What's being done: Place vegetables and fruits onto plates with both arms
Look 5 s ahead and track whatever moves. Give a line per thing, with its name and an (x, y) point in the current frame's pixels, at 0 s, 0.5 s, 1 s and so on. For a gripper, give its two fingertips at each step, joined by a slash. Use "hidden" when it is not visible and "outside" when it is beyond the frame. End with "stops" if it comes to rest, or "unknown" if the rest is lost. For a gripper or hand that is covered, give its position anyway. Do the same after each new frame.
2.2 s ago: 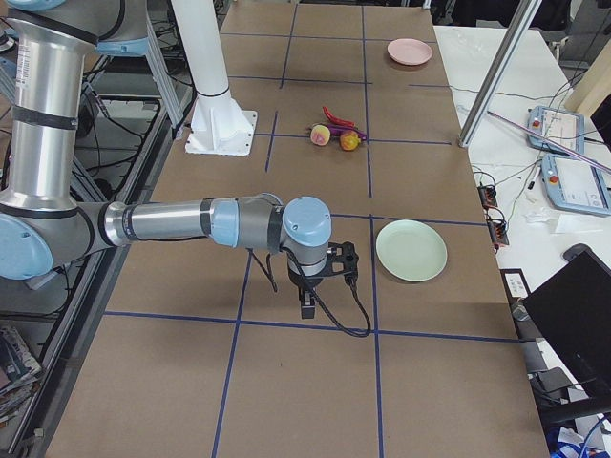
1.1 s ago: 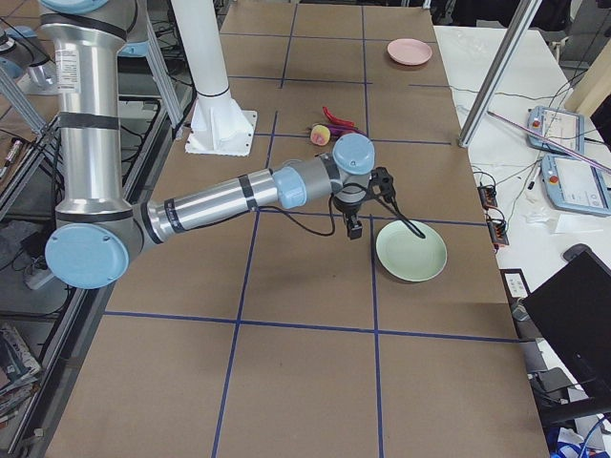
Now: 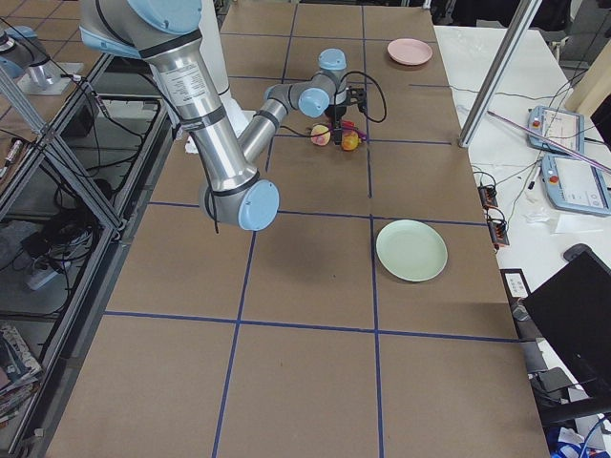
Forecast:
yellow-pink peach: (320, 135) (320, 135) (320, 135) (320, 135) (324, 132) (341, 139) (371, 181) (401, 223) (402, 247) (398, 254) (394, 257)
robot's right gripper: (333, 120)/(334, 136) (328, 117)/(329, 130) (325, 124)/(326, 136) (321, 128)/(323, 139) (325, 127)/(326, 136) (347, 121)/(350, 131) (380, 153)/(389, 164) (403, 213)/(415, 228) (399, 239)/(411, 254) (392, 249)/(403, 265) (393, 240)/(408, 262)

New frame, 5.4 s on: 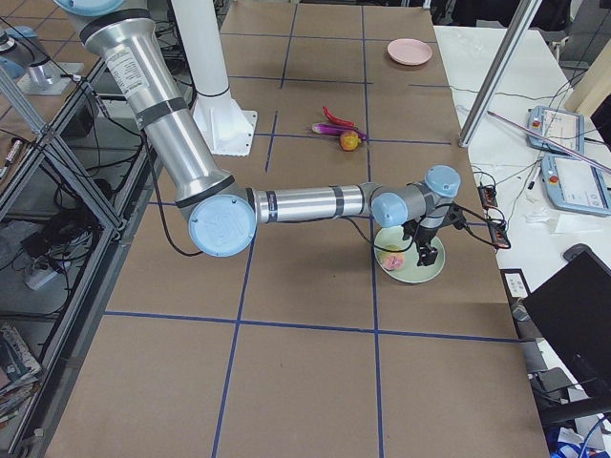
purple eggplant: (338, 131) (338, 131) (338, 131) (338, 131) (338, 131) (338, 131) (343, 126) (354, 114) (371, 98) (403, 65) (415, 49)
robot's left gripper: outside outside/(343, 0) (356, 17)/(349, 24) (336, 63)/(331, 70) (320, 99)/(318, 109) (320, 118)/(319, 131) (322, 125)/(321, 134) (324, 126)/(323, 131) (354, 98)/(355, 101) (388, 65)/(390, 68) (400, 43)/(401, 47)
robot's right gripper: (406, 242)/(419, 266) (386, 272)/(394, 301) (347, 278)/(350, 309) (345, 275)/(346, 306) (346, 274)/(347, 305) (346, 274)/(347, 305) (346, 274)/(347, 305) (346, 274)/(347, 305) (346, 274)/(347, 305) (345, 270)/(345, 301) (348, 263)/(348, 293)

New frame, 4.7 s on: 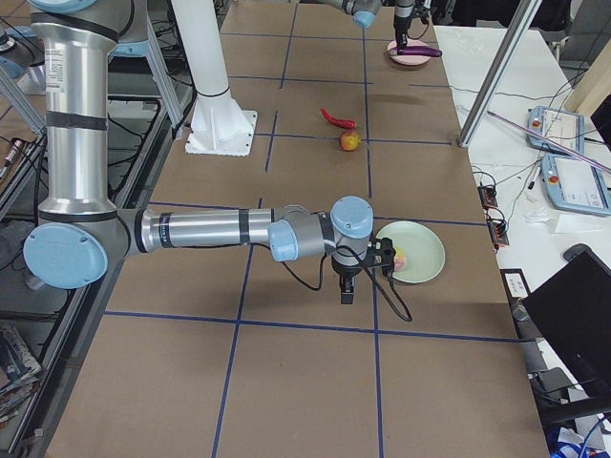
robot's left gripper: (396, 52)/(398, 56) (399, 44)/(400, 47) (397, 43)/(397, 46) (397, 34)/(397, 42) (396, 31)/(395, 40) (396, 31)/(396, 40) (395, 32)/(395, 41) (396, 32)/(396, 41) (394, 33)/(394, 42) stops
robot's right gripper: (345, 267)/(346, 298) (350, 258)/(351, 289) (351, 246)/(354, 276) (361, 221)/(368, 248) (366, 175)/(375, 198) (359, 136)/(365, 155) (357, 115)/(357, 132) (354, 122)/(355, 136) (349, 130)/(351, 143) (347, 135)/(349, 147) (354, 137)/(357, 147)

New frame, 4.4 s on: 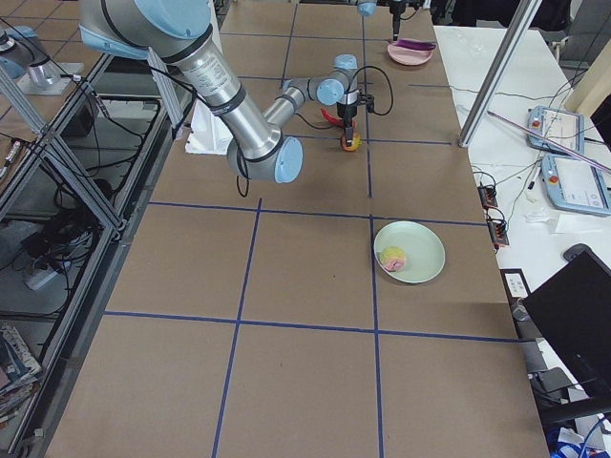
red-yellow pomegranate: (349, 140) (360, 142) (372, 154) (389, 188) (405, 221) (413, 235) stops
robot's left gripper: (393, 33)/(393, 42) (391, 35)/(391, 44) (390, 36)/(390, 45) (391, 36)/(390, 45) (390, 36)/(389, 44) (391, 35)/(391, 43) (390, 44)/(390, 52) (378, 69)/(377, 76) (363, 100)/(362, 109) (346, 119)/(344, 129) (343, 123)/(341, 131)
robot's right gripper: (347, 135)/(349, 147) (352, 137)/(354, 147) (380, 152)/(387, 163) (403, 202)/(416, 216) (406, 225)/(421, 242) (418, 223)/(432, 244) (410, 240)/(419, 266) (357, 271)/(360, 301) (341, 273)/(343, 303) stops

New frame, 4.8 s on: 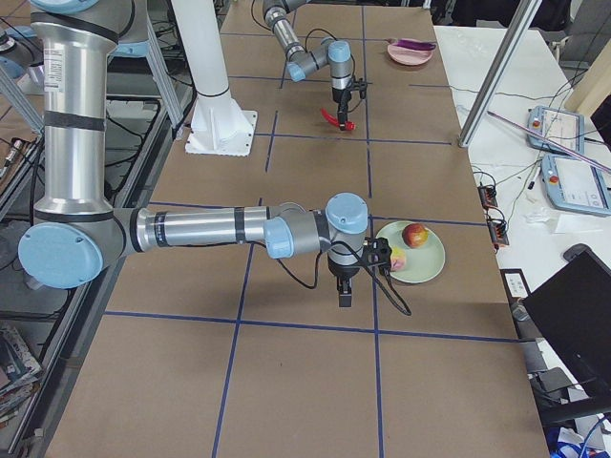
red chili pepper: (336, 120) (350, 107) (364, 94) (378, 81) (388, 68) (398, 55) (404, 49) stops
robot's left gripper: (344, 123)/(342, 131) (343, 123)/(341, 131) (348, 122)/(347, 125) (380, 87)/(381, 91) (401, 50)/(401, 54) (407, 43)/(407, 47) (411, 36)/(408, 48) (404, 22)/(401, 32) outside/(379, 10) outside outside
robot's right gripper: (342, 272)/(344, 303) (341, 273)/(342, 304) (340, 273)/(342, 304) (340, 273)/(342, 304) (340, 273)/(342, 304) (340, 273)/(342, 304) (340, 273)/(342, 304) (334, 276)/(337, 307) (321, 273)/(322, 305) (313, 279)/(313, 312) (313, 280)/(313, 313)

